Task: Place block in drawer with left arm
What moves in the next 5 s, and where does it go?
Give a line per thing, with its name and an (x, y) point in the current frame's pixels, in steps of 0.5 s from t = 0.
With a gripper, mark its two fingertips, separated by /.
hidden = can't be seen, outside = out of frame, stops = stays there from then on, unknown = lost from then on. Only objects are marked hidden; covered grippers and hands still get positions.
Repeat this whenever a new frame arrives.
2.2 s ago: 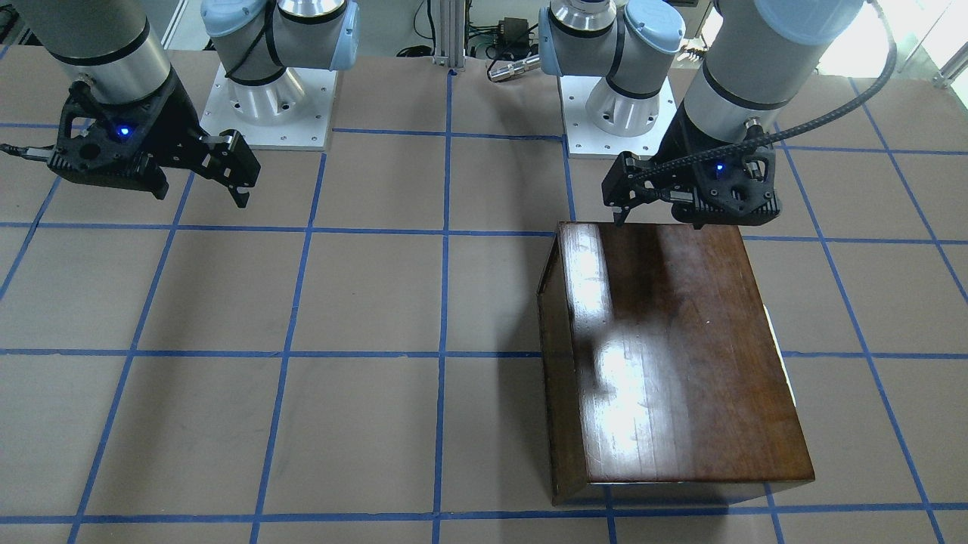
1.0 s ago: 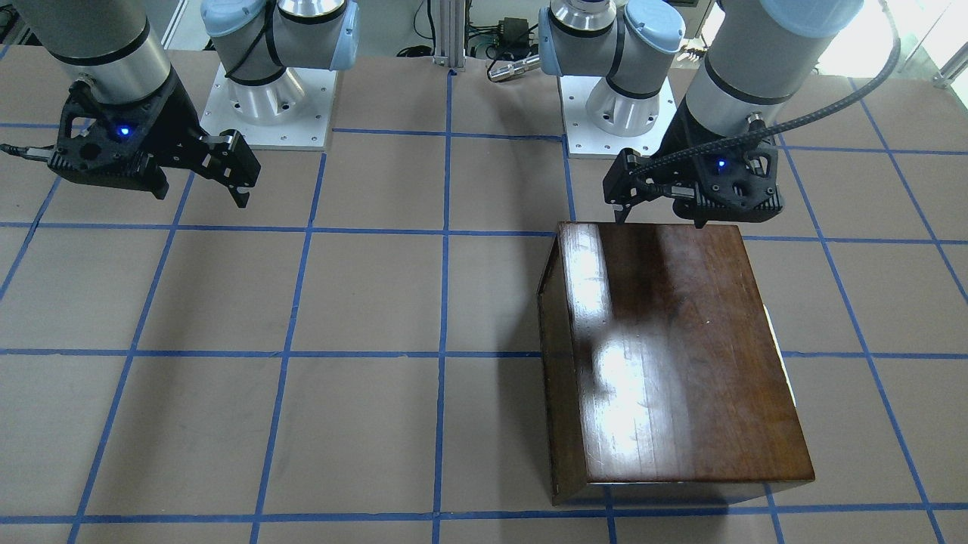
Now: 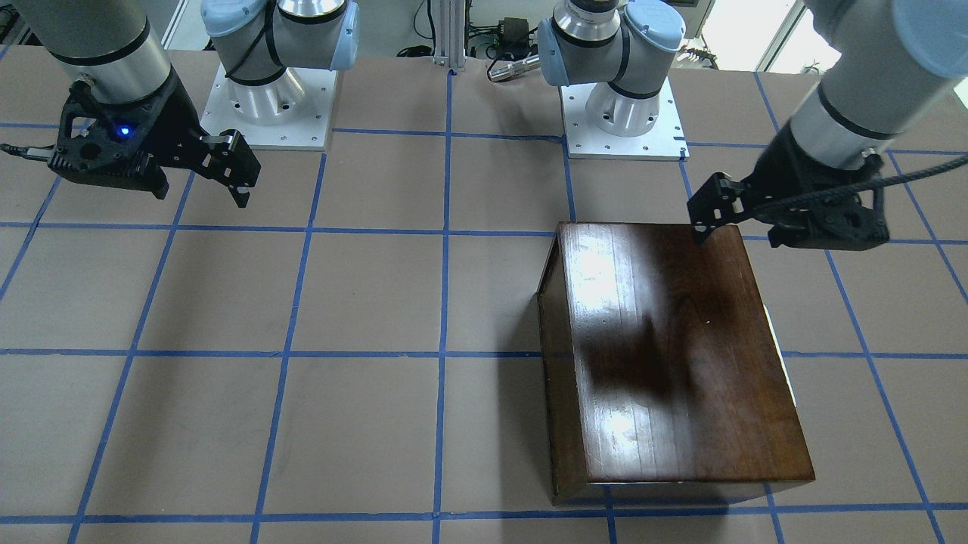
robot's left gripper: (760, 241)/(691, 238) (851, 257)/(784, 251) (875, 289)/(815, 280) (851, 324)/(798, 311) (835, 348)/(786, 332) (827, 360)/(780, 344) (818, 365)/(773, 350) (813, 366)/(770, 354) (809, 367)/(767, 356) (807, 367)/(765, 357) (822, 367)/(777, 358)

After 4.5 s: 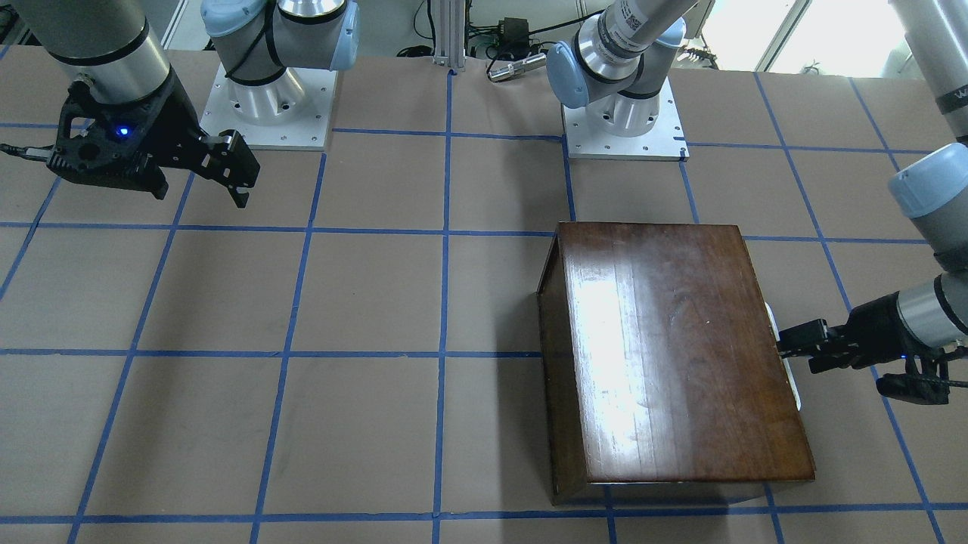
wooden drawer: (688, 357) (699, 357) (709, 357) (718, 357) (721, 357) (724, 357) (729, 356) (734, 355) (738, 356) stops
robot's left gripper: (807, 367)/(765, 357) (824, 367)/(778, 358) (838, 366)/(789, 358) (846, 364)/(796, 356) (850, 362)/(799, 355) (852, 362)/(801, 354) (857, 359)/(805, 351) (862, 355)/(809, 349) (873, 358)/(819, 351) (880, 360)/(825, 354) (883, 360)/(828, 353)

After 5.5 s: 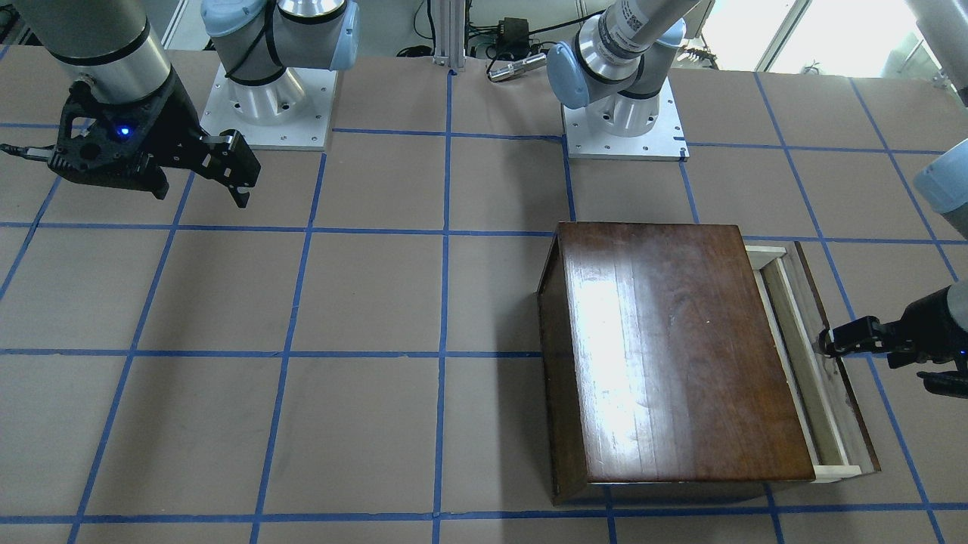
wooden drawer: (746, 357) (748, 357) (754, 357) (763, 357) stops
robot's left gripper: (886, 362)/(830, 354) (887, 362)/(830, 353) (894, 360)/(838, 350) (904, 363)/(847, 354) (908, 362)/(850, 353) (911, 359)/(853, 350) (926, 350)/(865, 341) outside/(921, 332) outside/(949, 358) outside/(959, 382) outside

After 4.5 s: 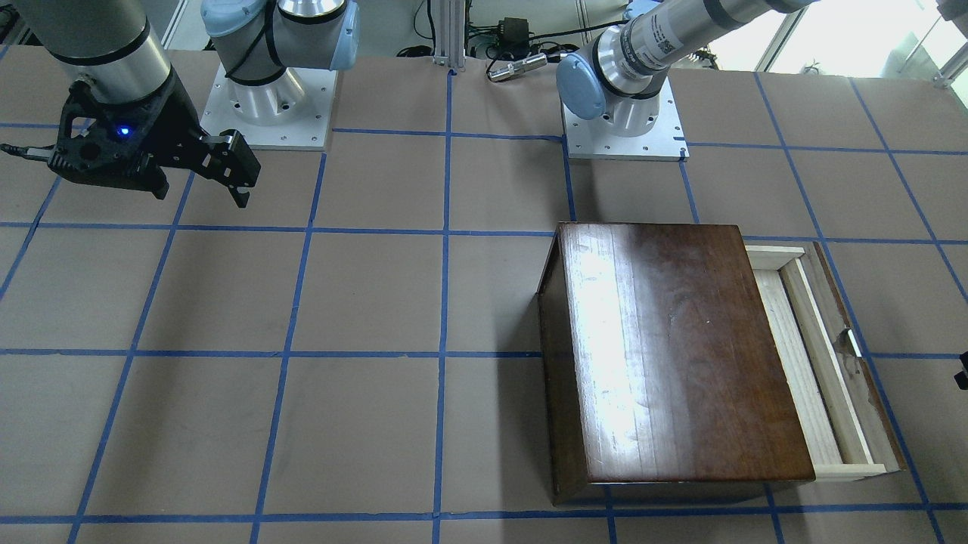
yellow block: hidden hidden hidden hidden hidden hidden hidden hidden hidden (923, 348) (866, 344)
robot's left gripper: outside/(961, 384) outside outside outside outside outside outside outside outside (939, 339)/(903, 338) (869, 338)/(835, 339)

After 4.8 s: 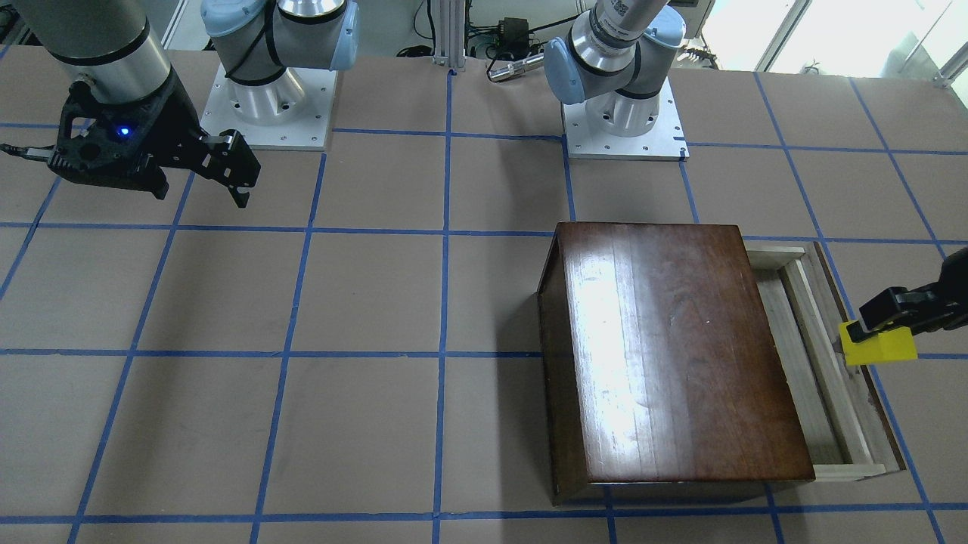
yellow block: (877, 342) (847, 348) (818, 354) (812, 357) (803, 356) stops
robot's left gripper: (891, 336)/(856, 336) (845, 347)/(812, 347) (825, 349)/(793, 348) (818, 352)/(787, 351) (834, 348)/(781, 349) (853, 337)/(797, 337) (888, 306)/(824, 309) (819, 284)/(750, 292) (732, 259)/(660, 260) (688, 236)/(618, 232) (685, 222)/(616, 218)

